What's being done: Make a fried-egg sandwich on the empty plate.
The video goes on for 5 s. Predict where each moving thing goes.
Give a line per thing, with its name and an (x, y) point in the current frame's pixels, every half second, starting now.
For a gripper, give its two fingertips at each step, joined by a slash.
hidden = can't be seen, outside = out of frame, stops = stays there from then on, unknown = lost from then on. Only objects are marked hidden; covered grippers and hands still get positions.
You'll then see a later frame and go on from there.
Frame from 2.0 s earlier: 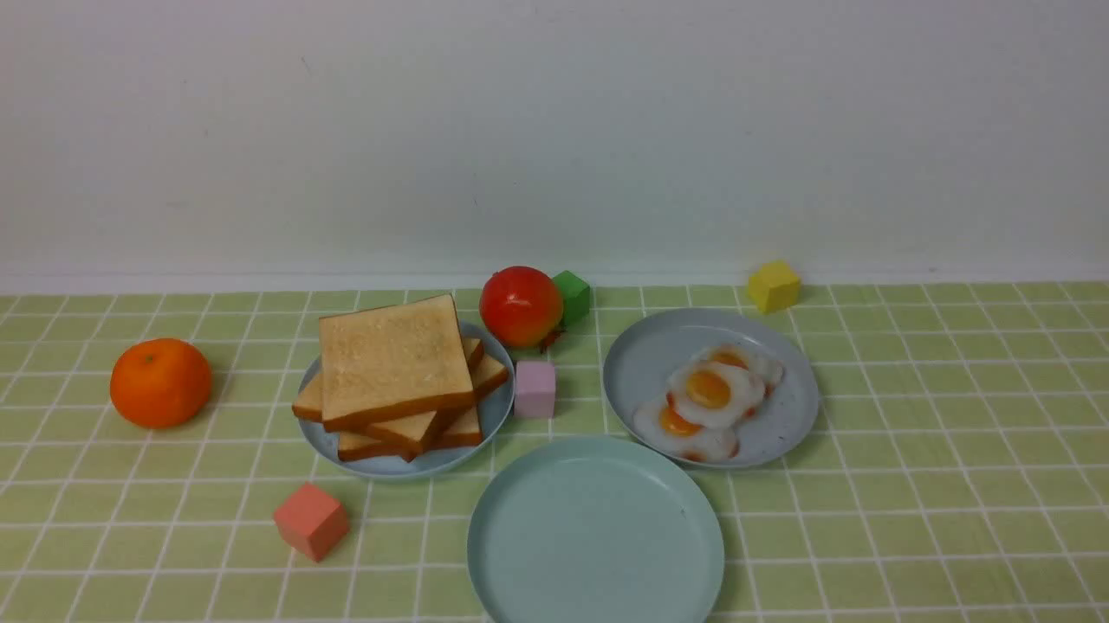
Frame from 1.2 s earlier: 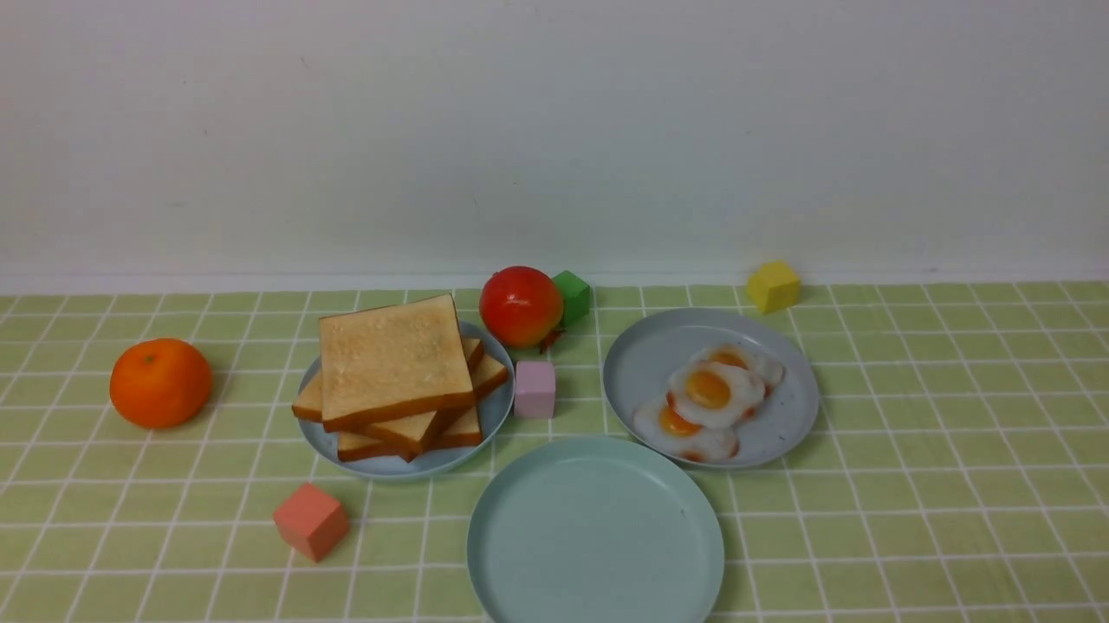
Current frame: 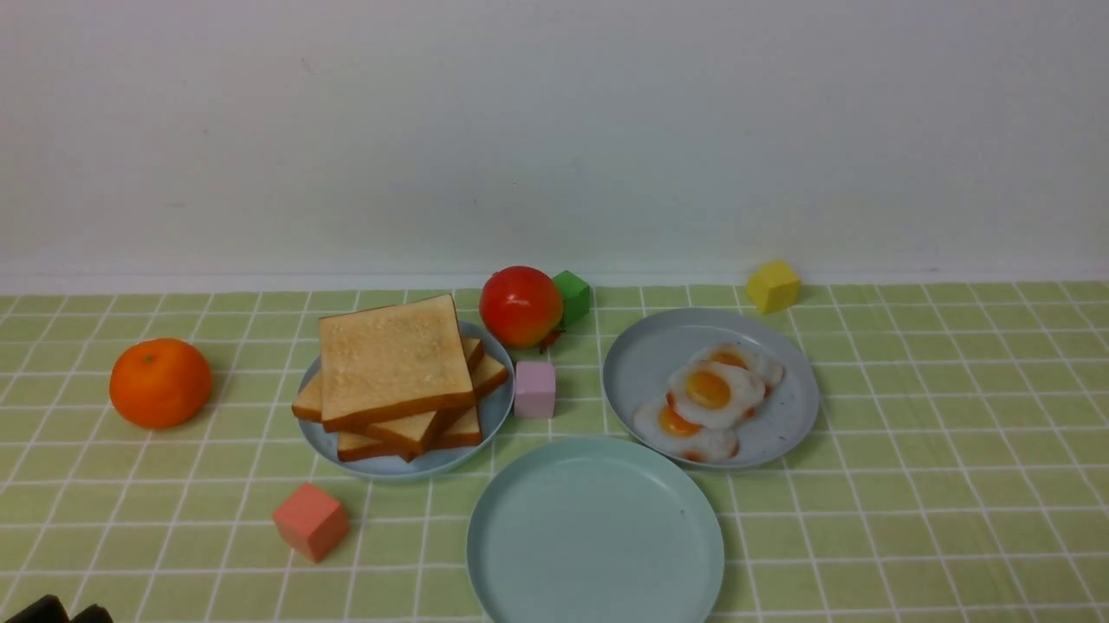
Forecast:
toast slice: (393, 362) (393, 362) (393, 362) (393, 362) (393, 362) (402, 358) (447, 339) (562, 473) (589, 540) stops
robot's left gripper: (49, 621)/outside outside (5, 162)/(44, 136) (253, 359)/(290, 347) (289, 370)/(332, 347) (329, 386)/(352, 375) (353, 339)/(357, 337) (511, 497)/(516, 496) (508, 545)/(547, 533) (495, 453)/(553, 436) (542, 389)/(592, 407)
robot's right gripper: outside outside outside outside (998, 448)/(1033, 449) (996, 451)/(1031, 451) (995, 452)/(1030, 452) (994, 451)/(1029, 452) (980, 415)/(1025, 420) (820, 358)/(872, 396) (740, 351)/(777, 392)

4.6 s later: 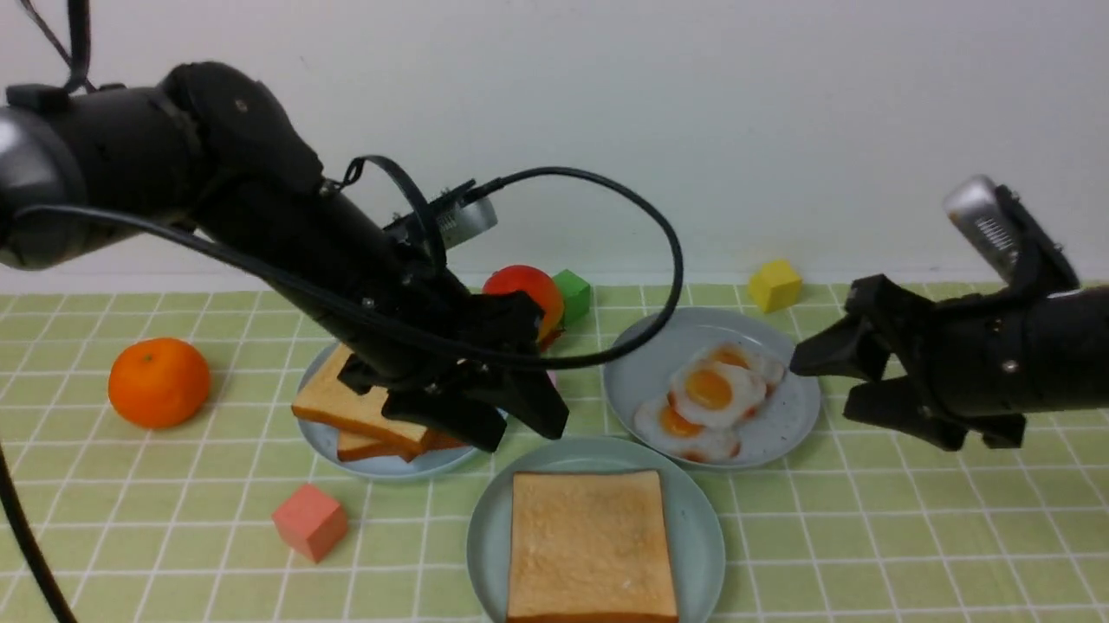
toast slice: (388, 381) (388, 381) (388, 381) (388, 381) (388, 381) (388, 381) (388, 381) (388, 381) (388, 381) (398, 378) (444, 388)
toast slice: (414, 384) (414, 384) (414, 384) (414, 384) (414, 384) (414, 384) (414, 384) (414, 384) (414, 384) (422, 385) (442, 400)
fried egg: (714, 393) (714, 393) (714, 393) (687, 397) (618, 408) (570, 538) (582, 536) stops
robot's left gripper: (503, 442)/(561, 430) (544, 371)/(590, 389) (544, 369)/(583, 384) (486, 348)/(526, 364) (246, 441)/(296, 455) (241, 517)/(288, 524) (262, 443)/(307, 440) (264, 385)/(297, 368) (284, 349)/(332, 336) (336, 372)/(353, 367) (383, 338)/(386, 336)
robot's right gripper: (799, 360)/(848, 400) (738, 349)/(774, 390) (733, 366)/(765, 408) (747, 385)/(753, 393) (690, 324)/(697, 332) (610, 501)/(622, 507) (639, 391)/(699, 385) (818, 415)/(894, 386) (772, 465)/(819, 411) (816, 454)/(816, 454) (851, 449)/(852, 449)

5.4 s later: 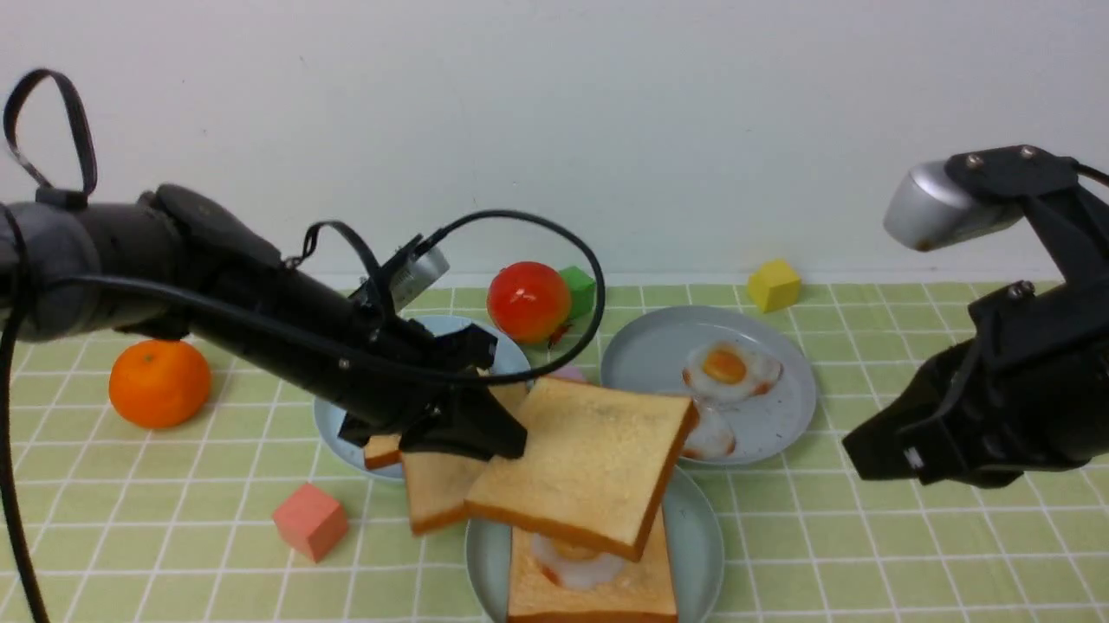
toast slice: (582, 464) (563, 467) (586, 527) stops
toast slice: (468, 457) (468, 453) (469, 451) (466, 450) (467, 447) (477, 443) (462, 431) (421, 405) (412, 414) stops
robot's left gripper: (514, 445)/(518, 443) (523, 463)/(527, 461) (515, 517)/(523, 513) (434, 459)/(491, 426) (382, 472)/(431, 445) (411, 452)/(424, 444) (408, 416)/(408, 416) (336, 387)/(338, 385) (334, 381)/(382, 350) (267, 382)/(294, 376) outside
robot's right gripper: (857, 452)/(858, 452) (871, 470)/(873, 468) (870, 472)/(875, 468) (864, 476)/(875, 469) (850, 471)/(863, 463) (852, 484)/(867, 475) (853, 487)/(868, 477) (847, 474)/(865, 463) (1023, 409)/(1024, 409) outside outside

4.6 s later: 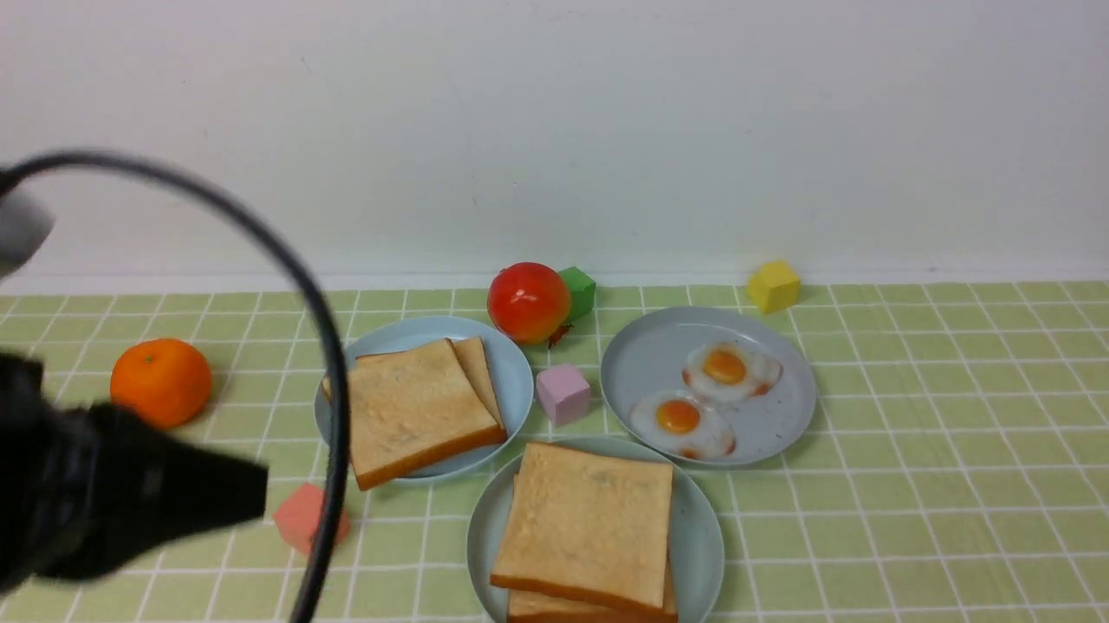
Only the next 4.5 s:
robot's left gripper: (246, 474)/(256, 473) outside outside outside outside stops

